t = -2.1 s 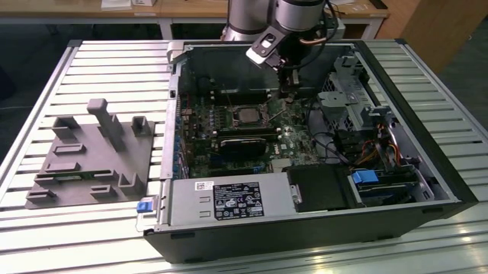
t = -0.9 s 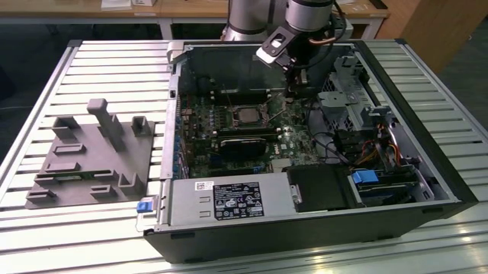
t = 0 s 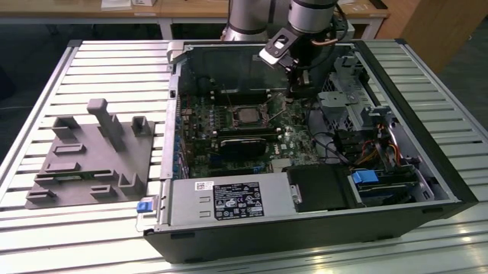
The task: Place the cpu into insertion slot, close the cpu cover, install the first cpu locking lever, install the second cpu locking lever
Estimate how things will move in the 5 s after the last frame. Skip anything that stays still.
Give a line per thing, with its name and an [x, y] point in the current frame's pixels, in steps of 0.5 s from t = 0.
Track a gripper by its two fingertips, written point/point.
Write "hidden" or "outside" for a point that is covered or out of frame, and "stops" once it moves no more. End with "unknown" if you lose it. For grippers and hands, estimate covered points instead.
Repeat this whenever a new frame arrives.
metal CPU socket cover: [274, 107] [274, 107] [274, 107] [272, 106] [270, 106] [268, 105] [266, 105] [265, 105] [263, 104] [254, 110] [249, 114]
gripper: [290, 101]/[290, 101] [289, 103]/[289, 103] [289, 103]/[289, 103] [286, 104]/[285, 103] [281, 104]/[281, 104] [277, 104]/[277, 104] [273, 105]/[273, 104] [271, 105]/[271, 105] [270, 105]/[270, 105] stops

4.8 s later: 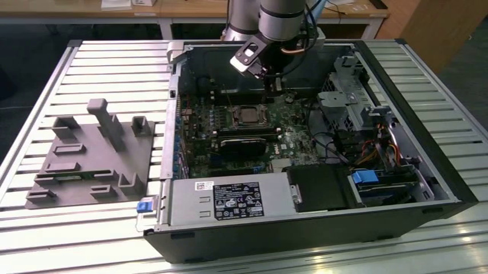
gripper: [268, 107]/[268, 107] [265, 109]/[265, 109] [260, 110]/[260, 110] [257, 111]/[257, 111] [255, 113]/[255, 113] [250, 114]/[250, 114] [248, 115]/[248, 115] [246, 116]/[246, 116] [244, 117]/[244, 117] stops

